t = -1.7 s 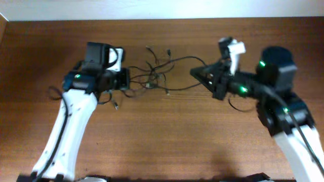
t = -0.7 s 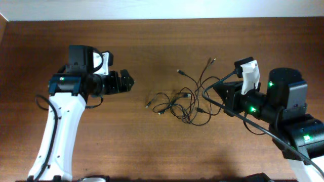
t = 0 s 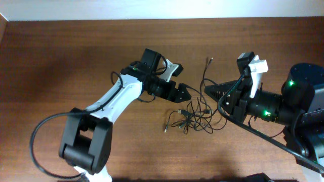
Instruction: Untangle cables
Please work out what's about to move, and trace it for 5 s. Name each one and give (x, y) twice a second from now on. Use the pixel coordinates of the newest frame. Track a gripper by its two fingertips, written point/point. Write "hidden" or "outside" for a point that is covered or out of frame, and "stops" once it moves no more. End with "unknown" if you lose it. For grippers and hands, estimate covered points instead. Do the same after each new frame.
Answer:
thick black cable: (205, 99) (200, 94) (195, 90) (190, 86) (204, 74) (219, 65) (234, 59) (249, 59) (244, 74) (220, 93) (214, 100)
black cable with silver USB plug: (195, 114) (174, 104) (153, 94) (133, 83) (126, 82) (122, 80) (123, 79) (131, 80) (141, 86) (145, 95) (156, 102)
thin black cable: (190, 119) (175, 109) (161, 99) (147, 88) (142, 90) (139, 90) (137, 89) (127, 92) (122, 97) (135, 104) (135, 111)
robot's left gripper: (175, 93)/(190, 98) (185, 104)/(202, 103) (193, 110)/(193, 110) (118, 65)/(118, 65) (83, 73)/(83, 73) (76, 77)/(76, 77) (71, 80)/(71, 80) (59, 86)/(59, 86) (72, 79)/(72, 79) (104, 76)/(117, 74) (137, 84)/(137, 84)
robot's right gripper: (206, 89)/(206, 89) (206, 89)/(206, 89) (204, 88)/(204, 88) (210, 90)/(210, 90) (240, 67)/(240, 67) (308, 44)/(308, 44) outside outside (322, 46)/(322, 46) (247, 84)/(247, 84) (261, 89)/(261, 89)

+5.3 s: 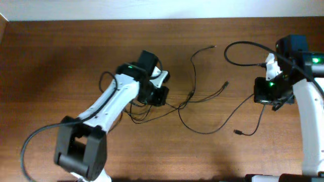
thick black cable: (213, 105) (206, 107) (201, 109) (204, 107) (213, 102) (217, 100) (210, 99) (202, 96) (202, 96) (202, 96) (212, 95)
black cable with silver USB plug: (159, 104) (159, 104) (160, 103) (161, 102) (153, 93) (114, 73) (119, 80) (126, 88) stops
thin black cable: (139, 110) (139, 110) (139, 110) (139, 110) (132, 108) (109, 110) stops
robot's left gripper: (164, 103)/(164, 103) (165, 115)/(166, 115) (160, 113)/(170, 118) (167, 107)/(167, 107) (147, 102)/(147, 102) (95, 63)/(95, 63) (103, 73)/(103, 73) (98, 81)/(98, 81) (96, 82)/(99, 81) (86, 87)/(109, 77) (86, 87)/(109, 77)
robot's right gripper: (259, 100)/(259, 100) (234, 117)/(234, 118) (229, 117)/(229, 117) (229, 116)/(230, 116) (278, 113)/(278, 113) (282, 115)/(282, 115) (250, 87)/(268, 99) (206, 96)/(228, 93) (228, 79)/(248, 81) (178, 93)/(189, 87) (202, 88)/(202, 88)

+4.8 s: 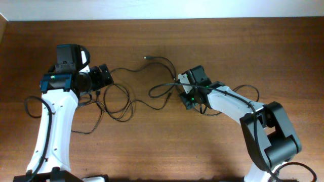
thick black cable: (202, 96) (226, 93) (249, 90) (261, 89) (263, 90) stops
black cable with silver USB plug: (127, 88) (128, 88) (129, 88) (129, 87) (129, 87) (129, 87) (120, 82) (127, 71) (130, 76) (127, 80) (127, 83)
robot's left gripper: (86, 87)/(109, 77) (86, 87)/(109, 77) (86, 87)/(109, 77) (84, 75)/(107, 64) (98, 84)/(109, 79) (126, 94)/(137, 92) (125, 74)/(125, 74) (131, 46)/(131, 46) (147, 48)/(147, 48) (141, 48)/(141, 48) (137, 48)/(137, 48)
robot's right gripper: (183, 100)/(190, 95) (260, 88)/(260, 88) (226, 89)/(245, 100) (189, 107)/(211, 112) (190, 107)/(190, 107) (184, 105)/(194, 106) (184, 107)/(194, 108) (158, 100)/(162, 94) (140, 91)/(144, 82) (138, 90)/(142, 78) (140, 89)/(141, 85)

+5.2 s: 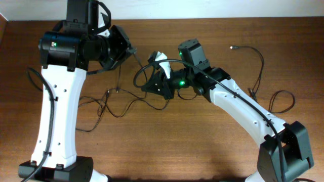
black cable with silver USB plug: (127, 83) (136, 93) (204, 70) (233, 56) (240, 64) (244, 66) (248, 64) stops
thin black cable: (112, 109) (112, 109) (114, 109) (114, 109) (114, 109) (114, 109) (114, 109) (114, 109) (114, 110) (133, 96) (180, 78)
robot's left gripper: (134, 49)/(134, 49) (90, 81)/(114, 62) stops
robot's right gripper: (142, 88)/(142, 88) (157, 98)/(157, 98) (203, 29)/(203, 29) (261, 32)/(261, 32) (254, 76)/(255, 76) (233, 62)/(251, 72) (167, 84)/(188, 86) (141, 105)/(146, 107) (127, 116)/(133, 120) (161, 101)/(161, 101) (225, 25)/(225, 25)

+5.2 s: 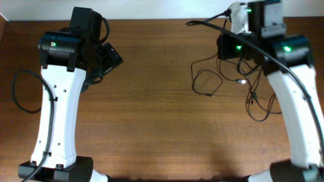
thin black cable: (208, 73) (205, 80) stops
robot's left gripper: (90, 81)/(114, 62) (90, 81)/(114, 62) (90, 81)/(114, 62) (90, 81)/(114, 62) (88, 82)/(112, 62) (88, 61)/(114, 45) (107, 88)/(129, 83) (106, 118)/(127, 112) (96, 112)/(120, 110) (97, 110)/(123, 112) (97, 110)/(123, 112)
robot's right gripper: (218, 44)/(218, 44) (199, 74)/(222, 72) (207, 72)/(231, 70) stops

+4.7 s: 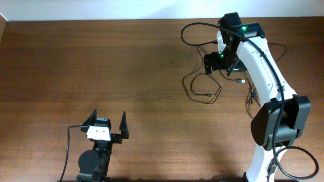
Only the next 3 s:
robot's right gripper: (208, 72)/(231, 70) (206, 69)/(231, 67) (255, 85)/(295, 77) (294, 153)/outside (252, 110)/(289, 102) (229, 110)/(256, 106) (228, 112)/(255, 108)

